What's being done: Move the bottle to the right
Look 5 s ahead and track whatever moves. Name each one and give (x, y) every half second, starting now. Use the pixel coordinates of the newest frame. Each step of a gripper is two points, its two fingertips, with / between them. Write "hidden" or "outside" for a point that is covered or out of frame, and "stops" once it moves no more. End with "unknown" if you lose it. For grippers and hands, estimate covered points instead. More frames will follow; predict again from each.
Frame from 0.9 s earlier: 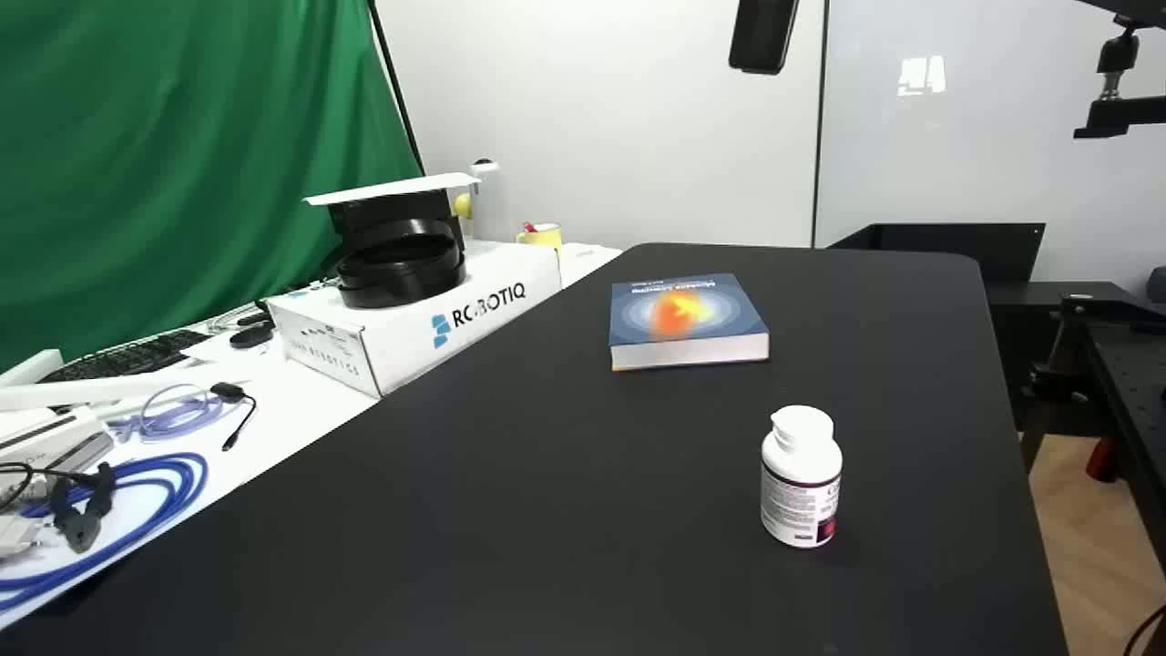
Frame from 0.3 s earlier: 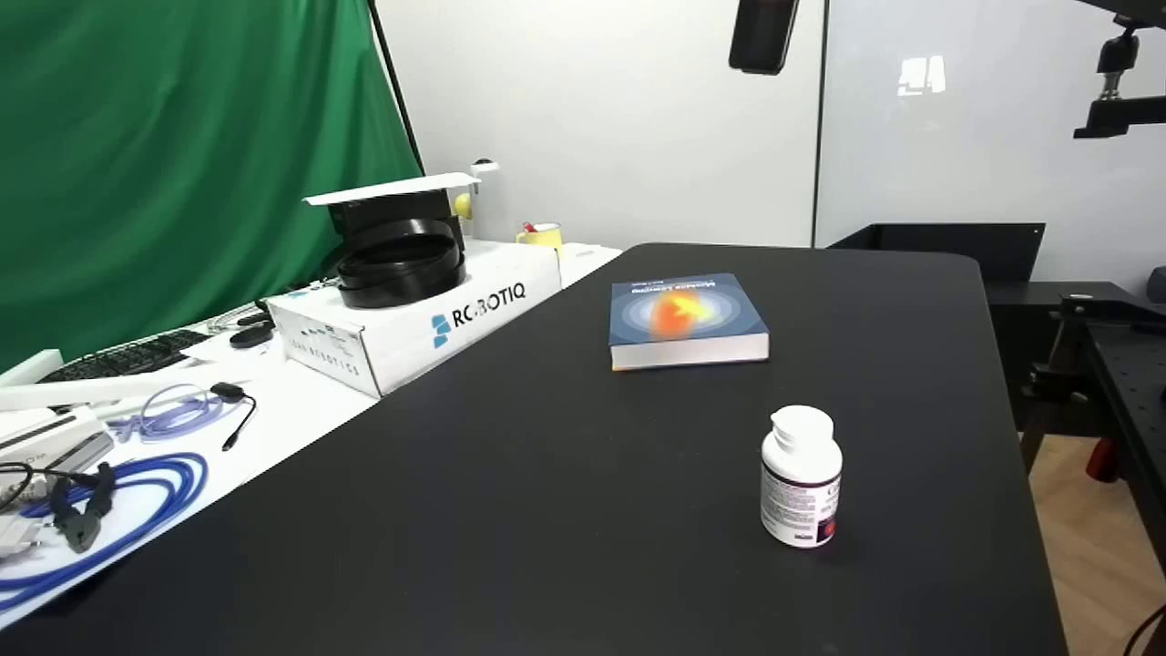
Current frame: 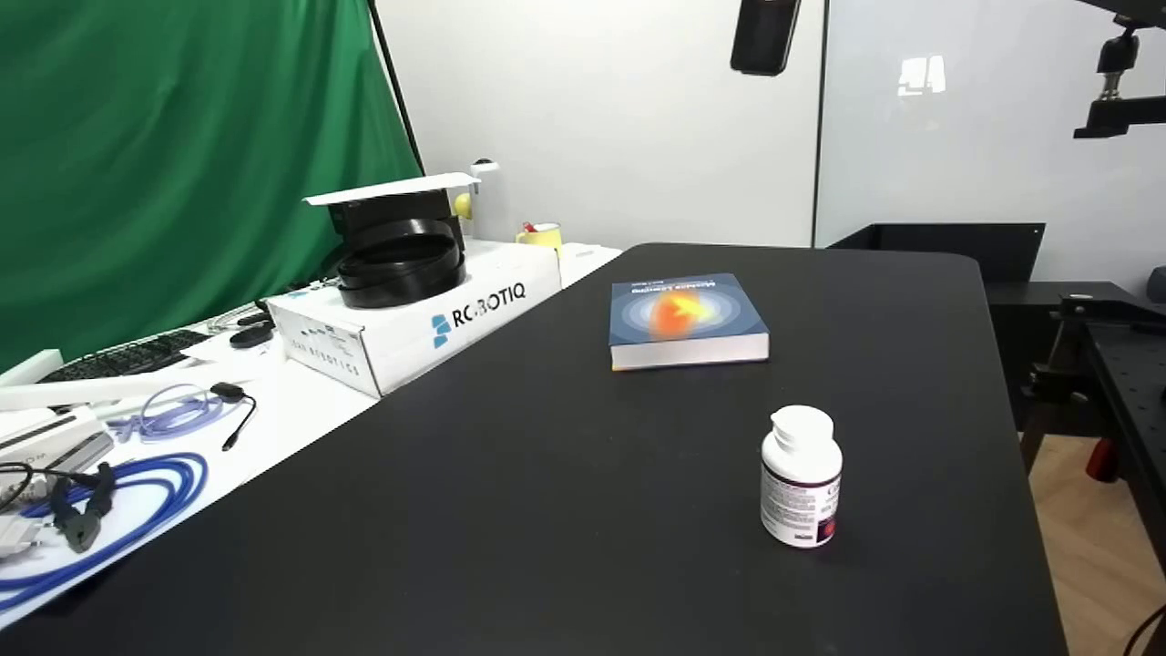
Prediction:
white pill bottle: (800, 479) (800, 479) (800, 479) (800, 479) (800, 479) (800, 479) (799, 474) (797, 465) (795, 456) (762, 373) (754, 295)
gripper: (756, 72)/(755, 69) (718, 129)/(727, 139) (688, 233)/(691, 270) (705, 316)/(703, 371) (739, 370)/(739, 436) (795, 398)/(805, 471) (799, 386)/(808, 456) (788, 401)/(787, 435) (790, 402)/(784, 431) (755, 324)/(747, 346) (751, 253)/(740, 270)

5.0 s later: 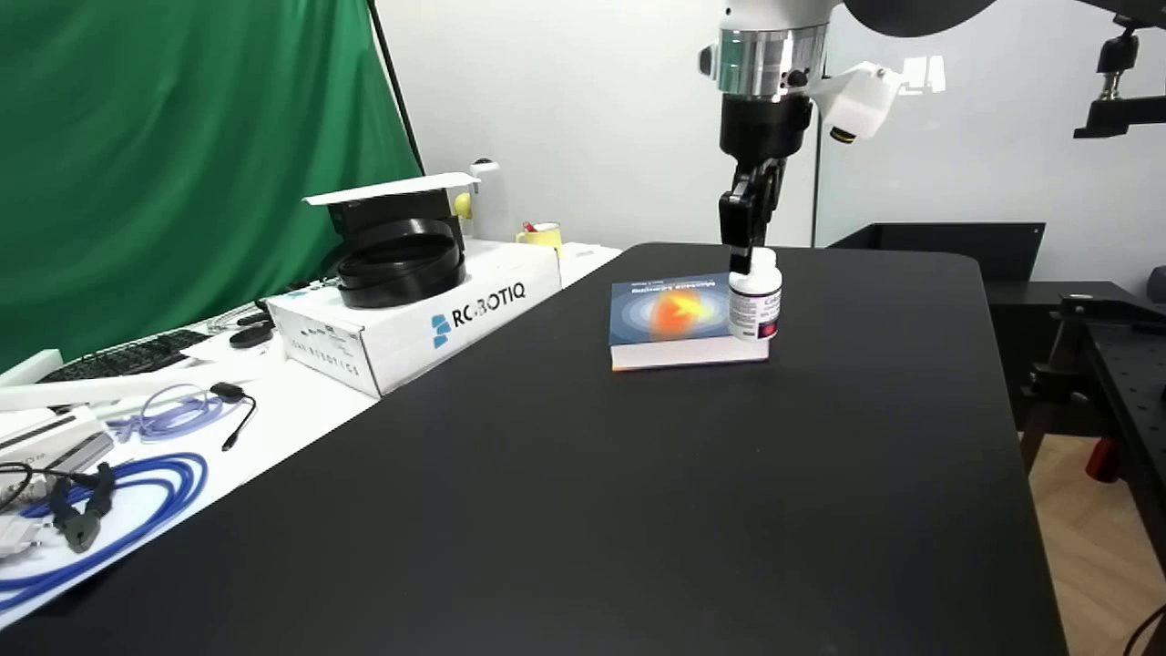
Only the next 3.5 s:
white pill bottle: (754, 295) (785, 268) (745, 263) (707, 262) (693, 268) stops
gripper: (751, 253)/(740, 270) (786, 228)/(773, 243) (751, 227)/(734, 239) (708, 226)/(688, 235) (701, 238)/(679, 245) (707, 236)/(678, 245) (701, 184)/(654, 195) (706, 150)/(659, 159)

